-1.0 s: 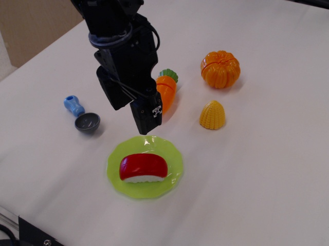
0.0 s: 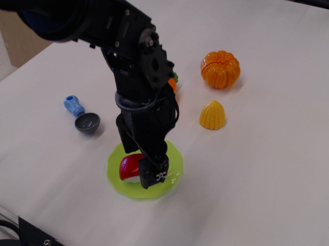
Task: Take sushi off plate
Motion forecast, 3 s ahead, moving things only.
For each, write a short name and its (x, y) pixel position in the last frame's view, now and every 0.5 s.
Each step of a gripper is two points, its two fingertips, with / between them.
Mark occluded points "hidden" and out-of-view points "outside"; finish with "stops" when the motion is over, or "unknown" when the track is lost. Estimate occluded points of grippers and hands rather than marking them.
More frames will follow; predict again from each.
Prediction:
red and white toy sushi: (143, 168) (143, 168) (146, 166) (157, 160) (198, 160) (211, 156) (214, 155)
black robot gripper: (134, 150)/(153, 185) (139, 155)/(155, 182) (145, 153)/(160, 177) (156, 148)/(172, 172) (196, 148)/(213, 171) (198, 136)/(224, 163) (181, 117)/(212, 147)

